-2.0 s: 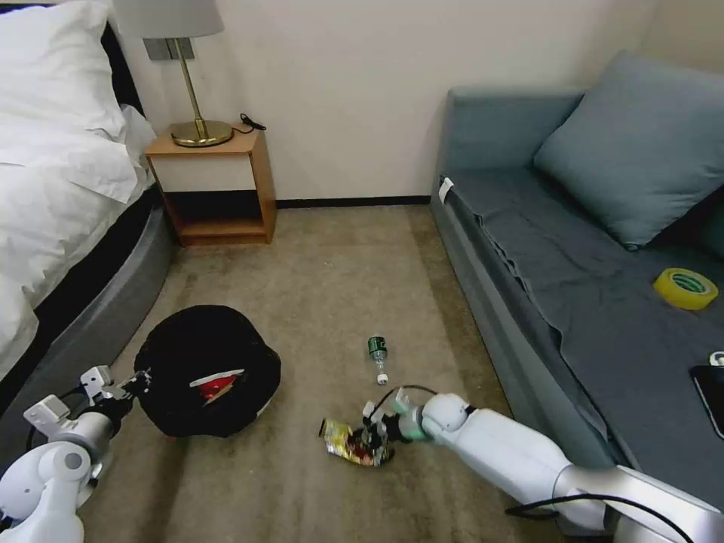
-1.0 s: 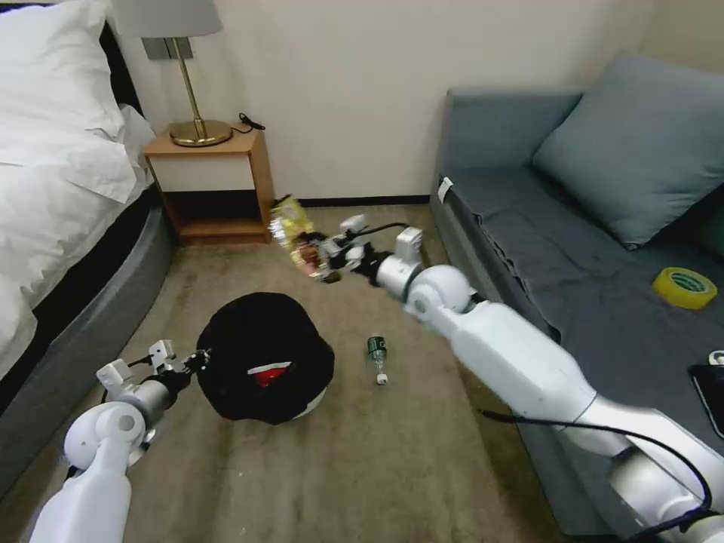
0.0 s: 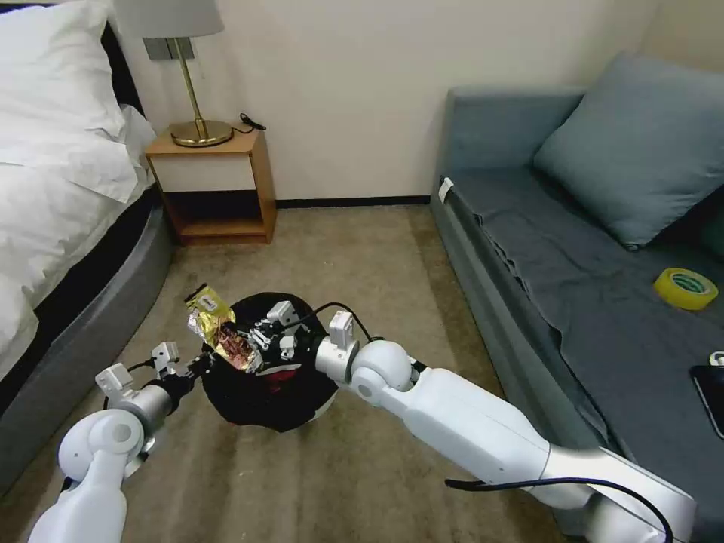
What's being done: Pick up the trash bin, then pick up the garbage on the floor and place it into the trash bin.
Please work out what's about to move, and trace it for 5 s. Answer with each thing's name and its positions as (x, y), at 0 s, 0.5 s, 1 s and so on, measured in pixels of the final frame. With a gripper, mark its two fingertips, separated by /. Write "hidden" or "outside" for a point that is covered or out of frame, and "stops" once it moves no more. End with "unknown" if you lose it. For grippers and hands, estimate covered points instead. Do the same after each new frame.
gold foil snack wrapper: (223, 329) (271, 364) (262, 359) (260, 361) (259, 365) (258, 368) (257, 368) (255, 369) (253, 367) stops
plastic bottle with green label: hidden hidden (379, 359) (379, 359) (379, 359) (379, 360) (379, 363) (379, 367) (380, 377) (380, 389) (381, 400)
robot's left gripper: (220, 350)/(222, 349) (218, 348)/(219, 347) (212, 340)/(213, 339) (201, 344)/(203, 343) (212, 353)/(213, 352) (211, 348)/(212, 347) (208, 347)/(210, 346) stops
robot's right gripper: (234, 325)/(232, 328) (255, 311)/(235, 332) (340, 245)/(300, 272) (458, 262)/(410, 278) (511, 295)/(456, 305) (519, 308)/(464, 316) (516, 311)/(461, 320) (515, 315)/(460, 325) (514, 315)/(459, 325) (511, 315)/(457, 326) (500, 317)/(447, 328)

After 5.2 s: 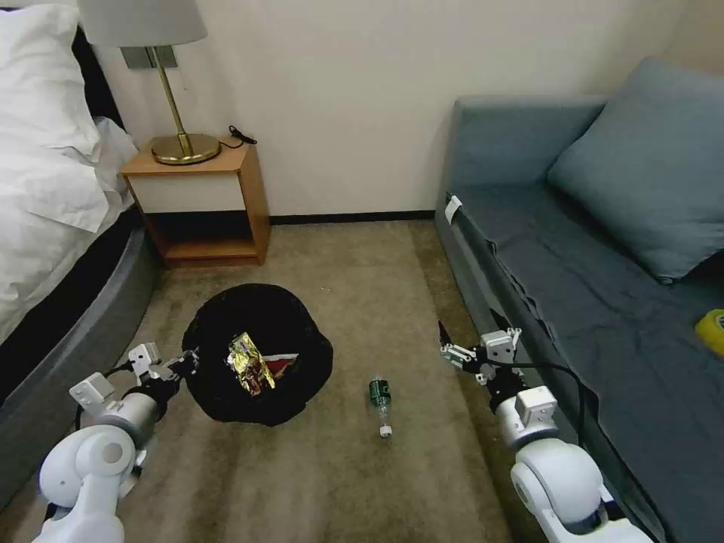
trash bin with black liner: (258, 354) (247, 357) (225, 361) (214, 365) (211, 369) (209, 372) (205, 376) (206, 375) (212, 373) (233, 372) (254, 369)
gold foil snack wrapper: (250, 363) (241, 367) (220, 371) (209, 375) (207, 378) (205, 380) (200, 384) (202, 384) (207, 381) (227, 379) (247, 375)
plastic bottle with green label: (381, 405) (381, 405) (381, 405) (381, 405) (381, 405) (381, 405) (381, 405) (381, 404) (383, 389) (379, 303) (333, 258)
robot's left gripper: (201, 345)/(202, 344) (190, 346)/(192, 345) (172, 354)/(173, 353) (151, 357)/(152, 356) (155, 360)/(157, 358) (152, 367)/(153, 366) (147, 370)/(149, 369) (150, 371)/(152, 369) (155, 369)/(157, 367) (174, 362)/(175, 361) (211, 356)/(212, 355)
robot's right gripper: (493, 313)/(442, 326) (452, 297)/(408, 314) (401, 305)/(364, 324) (384, 347)/(348, 360) (402, 381)/(368, 391) (399, 394)/(366, 407) (400, 401)/(368, 413) (391, 406)/(375, 412) (389, 402)/(382, 405) (390, 317)/(383, 319) (334, 225)/(324, 228)

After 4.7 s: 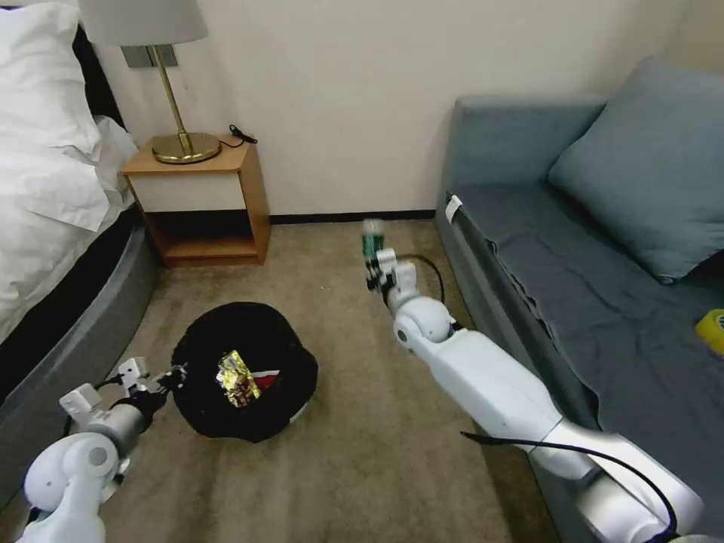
trash bin with black liner: (244, 372) (261, 367) (274, 364) (273, 366) (272, 368) (271, 369) (262, 372) (259, 384) stops
gold foil snack wrapper: (238, 378) (253, 373) (264, 369) (262, 371) (260, 372) (258, 374) (248, 379) (245, 392) stops
plastic bottle with green label: (374, 252) (305, 262) (251, 277) (262, 317) (272, 356) (279, 381) (273, 387) (275, 393) (277, 390) stops
robot's left gripper: (190, 361)/(191, 360) (220, 351)/(222, 350) (223, 349)/(225, 348) (222, 351)/(223, 351) (222, 351)/(223, 350) (219, 352)/(221, 351) (211, 357)/(212, 356) (208, 374)/(210, 372) (208, 377)/(221, 369) (174, 354)/(217, 345) (169, 353)/(221, 346)
robot's right gripper: (378, 263)/(370, 265) (294, 228)/(285, 232) (262, 296)/(253, 302) (274, 329)/(266, 336) (286, 327)/(263, 349) (305, 304)/(266, 340) (400, 247)/(353, 270) (475, 264)/(422, 283) (501, 294)/(445, 311) (514, 312)/(456, 325) (536, 326)/(474, 333)

